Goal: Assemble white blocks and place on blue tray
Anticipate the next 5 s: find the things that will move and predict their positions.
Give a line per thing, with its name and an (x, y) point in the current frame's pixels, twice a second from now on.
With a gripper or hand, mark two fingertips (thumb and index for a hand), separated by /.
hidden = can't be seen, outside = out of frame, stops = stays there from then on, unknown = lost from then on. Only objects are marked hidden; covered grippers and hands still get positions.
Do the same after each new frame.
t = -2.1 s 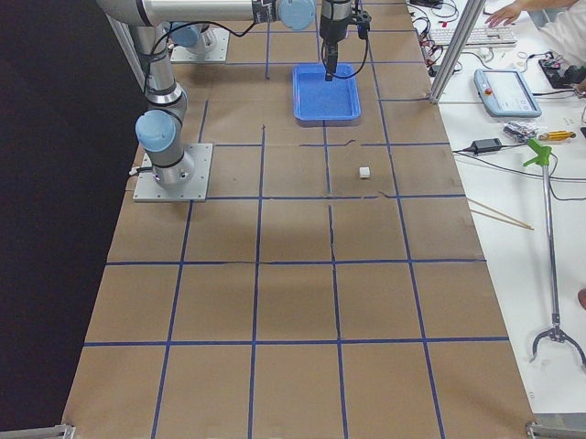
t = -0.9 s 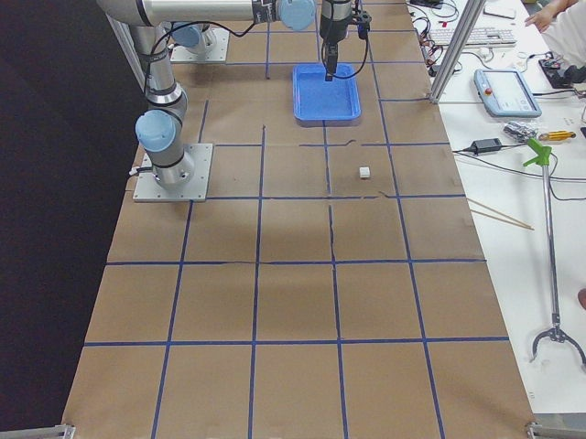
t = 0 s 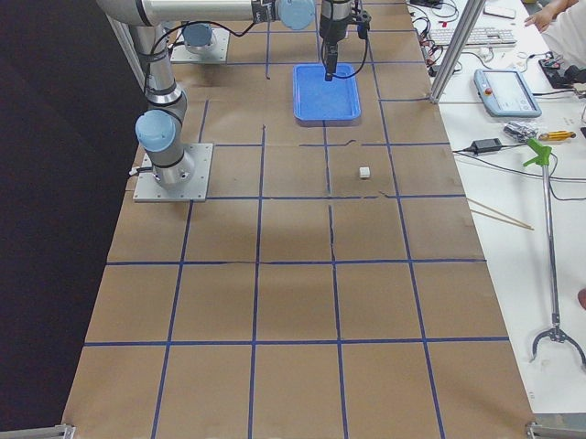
robot's left gripper: outside (340, 7)/(342, 18) (343, 24)/(344, 35) (343, 32)/(343, 40) (344, 32)/(344, 36) (346, 37)/(342, 40) (341, 62)/(334, 63) (321, 86)/(313, 85) stops
robot's right gripper: (327, 63)/(328, 81) (328, 63)/(329, 81) (327, 65)/(335, 83) (328, 74)/(347, 89) (335, 94)/(362, 102) (345, 125)/(373, 125) (354, 146)/(379, 141) (355, 151)/(379, 145) (354, 161)/(377, 157) (355, 170)/(378, 168) (354, 172)/(375, 170)

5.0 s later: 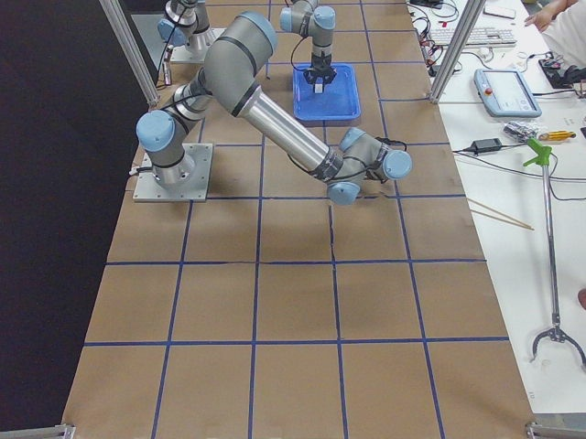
robot's left gripper: (320, 90)/(312, 90) (325, 87)/(309, 88) (330, 61)/(309, 62) (319, 22)/(297, 23) outside outside stops
robot's right gripper: (355, 172)/(375, 170) (360, 172)/(369, 171) (365, 166)/(374, 165) (365, 132)/(374, 131) (349, 102)/(358, 101) (338, 91)/(346, 91) (325, 93)/(334, 93) (316, 94)/(324, 94) stops

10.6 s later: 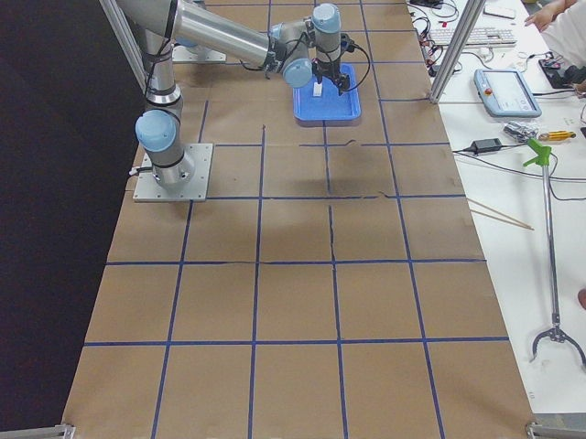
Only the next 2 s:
human hand: (540, 30)/(526, 25) (537, 28)/(523, 24) (533, 26)/(520, 23) stops
robot's right gripper: (321, 83)/(340, 94) (329, 77)/(342, 94) (324, 64)/(329, 82) (312, 58)/(313, 75) (312, 57)/(312, 75)

